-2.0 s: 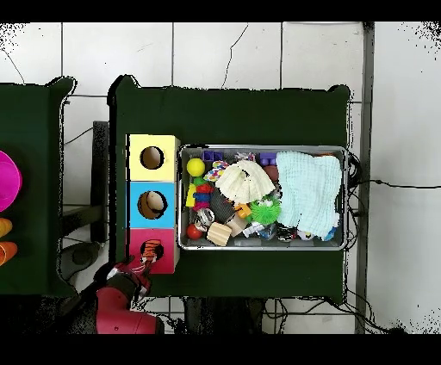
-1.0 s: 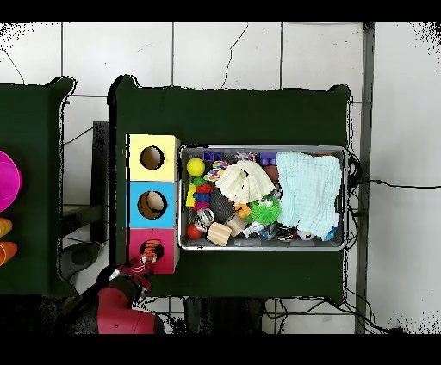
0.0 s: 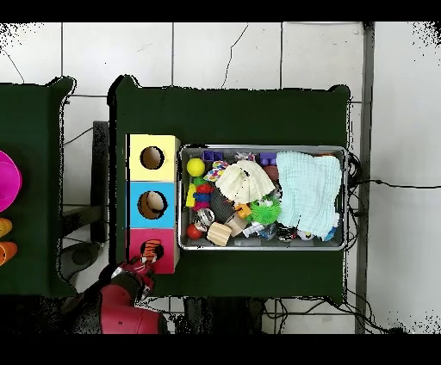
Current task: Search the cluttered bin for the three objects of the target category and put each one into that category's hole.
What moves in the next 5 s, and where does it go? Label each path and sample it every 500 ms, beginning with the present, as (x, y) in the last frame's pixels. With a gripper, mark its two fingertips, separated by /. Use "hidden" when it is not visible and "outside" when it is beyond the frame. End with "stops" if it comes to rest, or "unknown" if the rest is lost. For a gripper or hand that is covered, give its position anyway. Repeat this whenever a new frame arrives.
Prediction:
gripper: (143, 258)/(155, 265) (149, 255)/(161, 263) (157, 255)/(168, 263) (158, 255)/(170, 263) (154, 250)/(166, 258) (153, 249)/(164, 257) (151, 252)/(162, 260) (142, 263)/(153, 272) (144, 258)/(155, 268) (155, 240)/(166, 250) (164, 222)/(175, 232)

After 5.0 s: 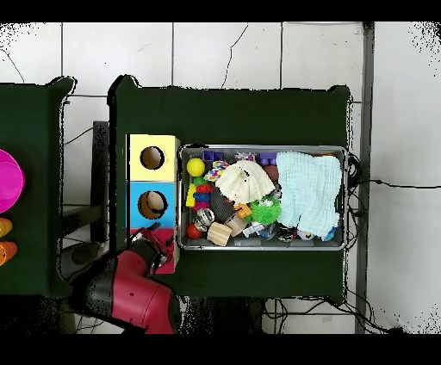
gripper: (164, 224)/(175, 234) (162, 220)/(173, 229) (153, 228)/(164, 237) (152, 237)/(163, 246) (158, 245)/(170, 254) (160, 246)/(171, 255) (163, 246)/(174, 254) (161, 248)/(173, 255) (154, 268)/(166, 276) (166, 259)/(177, 268) (170, 260)/(181, 268)

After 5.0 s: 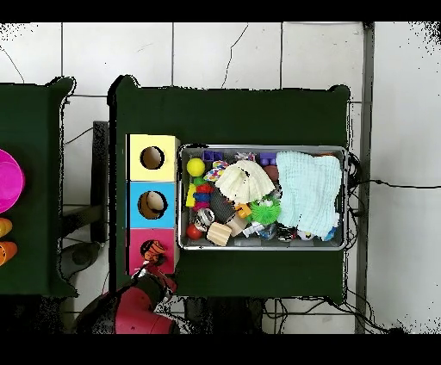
gripper: (170, 260)/(181, 268) (169, 259)/(180, 268) (168, 260)/(179, 268) (161, 263)/(173, 272) (155, 251)/(167, 260) (154, 229)/(166, 237) (147, 232)/(160, 240) (135, 236)/(148, 244) stops

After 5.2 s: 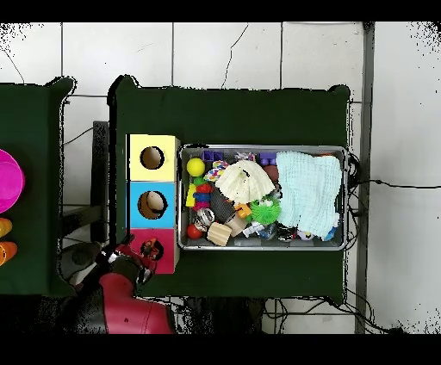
gripper: (140, 235)/(153, 243) (147, 230)/(159, 237) (146, 230)/(158, 237) (137, 245)/(150, 252) (140, 258)/(153, 266) (144, 258)/(157, 266) (147, 256)/(159, 265) (164, 242)/(176, 249) (164, 241)/(177, 248) (155, 253)/(168, 259) (149, 263)/(163, 270)

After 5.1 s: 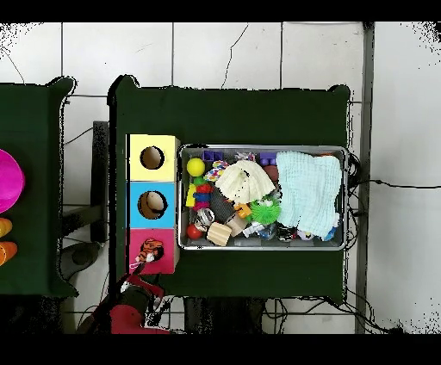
gripper: (149, 264)/(162, 270) (147, 263)/(160, 269) (147, 264)/(160, 269) (141, 275)/(154, 280) (141, 287)/(154, 293) (141, 279)/(154, 285) (142, 271)/(156, 277) (143, 259)/(157, 265) (149, 250)/(162, 257) (152, 250)/(165, 257) (154, 250)/(167, 257)

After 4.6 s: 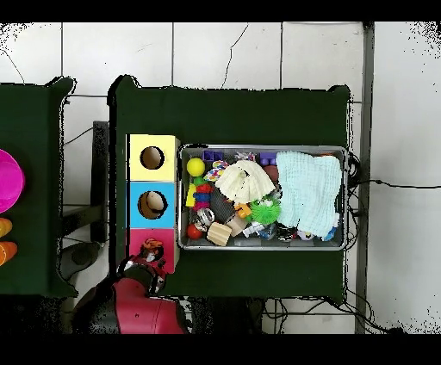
gripper: (152, 250)/(165, 257) (155, 250)/(167, 256) (155, 250)/(167, 256) (158, 252)/(170, 258) (153, 262)/(166, 269) (146, 272)/(159, 281) (197, 220)/(209, 228) (218, 219)/(230, 226) (228, 210)/(241, 217) (240, 209)/(252, 213) (253, 210)/(266, 213)

